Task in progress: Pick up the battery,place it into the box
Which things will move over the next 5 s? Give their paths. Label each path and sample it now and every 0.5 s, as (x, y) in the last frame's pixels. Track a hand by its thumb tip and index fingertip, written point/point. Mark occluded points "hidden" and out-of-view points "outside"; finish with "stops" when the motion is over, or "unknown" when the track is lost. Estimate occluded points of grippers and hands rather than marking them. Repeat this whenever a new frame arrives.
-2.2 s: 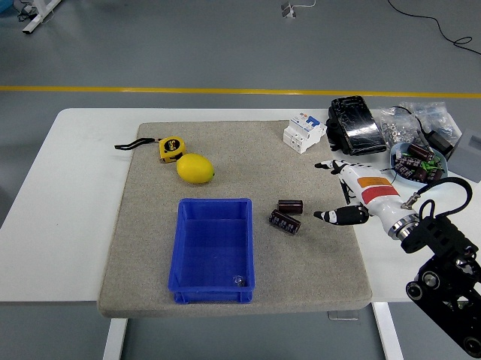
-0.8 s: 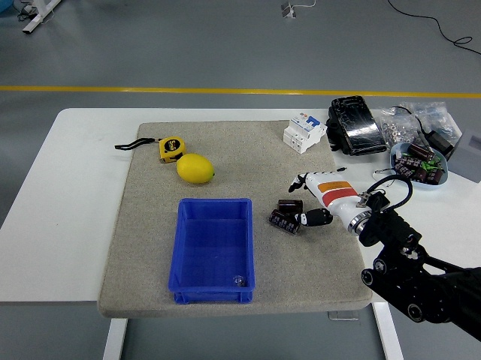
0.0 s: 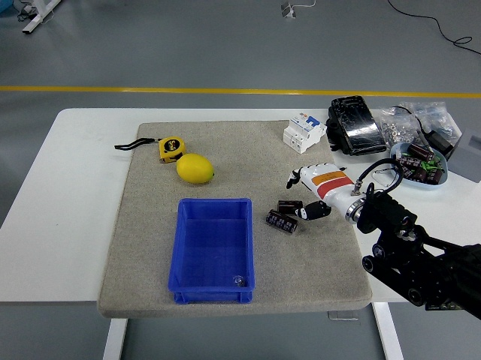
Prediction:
dark cylindrical battery: (290, 207) (290, 209) (290, 210) (290, 211) (290, 211) (291, 206) (283, 188) (242, 192) (214, 218) (213, 236) (219, 249)
white robot hand: (293, 211)/(287, 187) (290, 219)/(284, 196) (289, 222)/(283, 202) (290, 223)/(283, 205) (289, 222)/(284, 205) (289, 216)/(285, 201) (278, 197)/(277, 182) (239, 203)/(234, 185) (222, 230)/(210, 198) (242, 231)/(228, 189) (274, 214)/(262, 172)

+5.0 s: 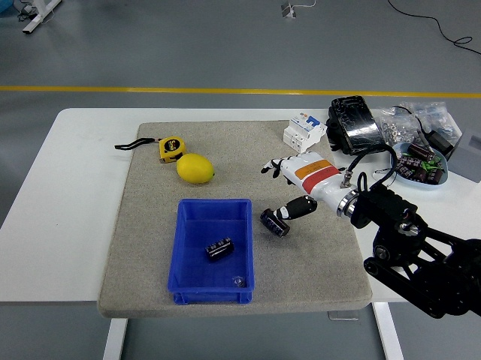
dark cylindrical battery: (219, 249) (222, 254) (213, 237) (214, 240) (215, 241) (214, 241) (213, 239) (218, 247) (216, 243) (214, 239) (217, 246)
dark cylindrical battery: (275, 223) (275, 223) (275, 223) (277, 220) (277, 219) (277, 218) (294, 205) (302, 202) (304, 206) (306, 210) (307, 212)
white robot hand: (274, 214)/(262, 172) (271, 237)/(268, 199) (271, 238)/(272, 204) (274, 235)/(278, 208) (277, 230)/(282, 210) (280, 226)/(286, 211) (298, 214)/(304, 199) (307, 210)/(312, 195) (304, 218)/(307, 192) (297, 223)/(300, 186) (291, 222)/(296, 198)

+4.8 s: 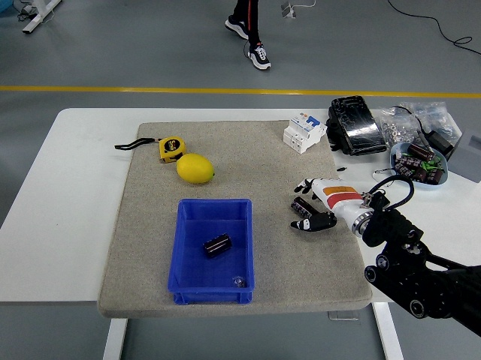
dark cylindrical battery: (306, 210) (308, 214) (314, 216) (317, 218) (318, 217) (315, 213) (306, 202) (247, 211) (210, 239) (195, 246) (217, 274)
white robot hand: (291, 224)/(295, 191) (290, 219)/(297, 207) (298, 217)/(303, 209) (301, 215)/(306, 210) (302, 214)/(307, 209) (298, 211)/(304, 205) (288, 200)/(293, 193) (228, 213)/(232, 203) (191, 245)/(192, 232) (191, 247)/(180, 228) (197, 220)/(189, 200)
gloved human hand on the left: outside outside outside outside (389, 4)/(381, 15) outside outside (412, 7)/(406, 16) (407, 5)/(401, 14) stops
gloved human hand on the right: outside outside outside outside outside (461, 22)/(464, 34) (450, 24)/(451, 38) outside (473, 34)/(475, 46) (474, 36)/(476, 48) outside

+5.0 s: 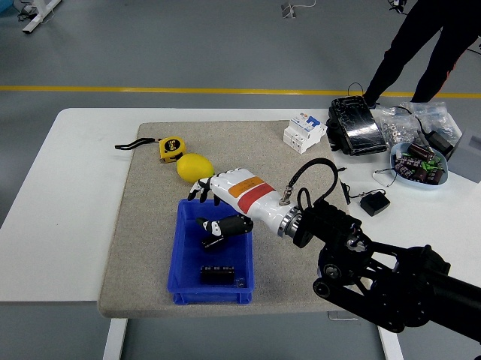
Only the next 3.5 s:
white robot hand: (197, 220)/(189, 200) (260, 173)/(260, 152) (314, 174)/(316, 153) (366, 173)/(354, 162) (375, 169)/(363, 159) (380, 169)/(368, 158) stops
gloved human hand on the left: (406, 4)/(401, 13) (408, 5)/(403, 14) (405, 5)/(399, 14) (389, 6)/(382, 15) (341, 18)/(337, 26) (295, 32)/(288, 42) (258, 80)/(248, 94) (235, 195)/(226, 210)
gloved human hand on the right: outside (475, 39)/(477, 49) (473, 41)/(476, 52) (454, 42)/(460, 54) (410, 43)/(413, 57) (384, 70)/(386, 83) (376, 81)/(377, 92) outside

